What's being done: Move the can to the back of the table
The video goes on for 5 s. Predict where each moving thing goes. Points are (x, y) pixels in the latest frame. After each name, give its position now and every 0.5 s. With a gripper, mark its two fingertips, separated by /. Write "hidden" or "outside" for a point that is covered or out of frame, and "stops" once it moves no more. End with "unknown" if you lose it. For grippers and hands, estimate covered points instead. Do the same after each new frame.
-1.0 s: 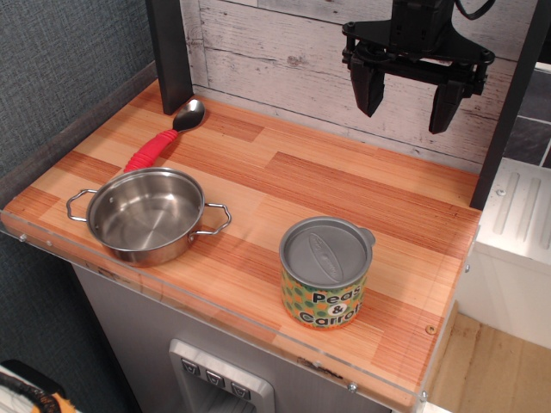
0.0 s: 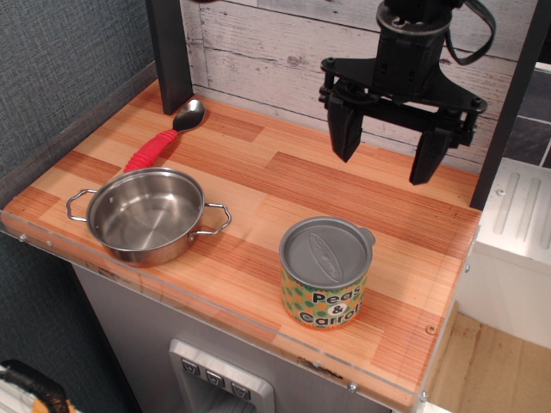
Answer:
peas and carrots can: (325, 273) (325, 273) (325, 273) (325, 273) (324, 254) (344, 222) (365, 190) (374, 168) (374, 157) stops
black robot gripper: (344, 161)/(415, 183) (298, 230)/(373, 260) (247, 300)/(323, 336) (246, 297)/(314, 331) (262, 280)/(325, 308) (287, 247)/(346, 274) (312, 215)/(367, 239) (324, 184)/(379, 206) (313, 184)/(369, 204) (289, 202)/(354, 222) (213, 225)/(288, 246)

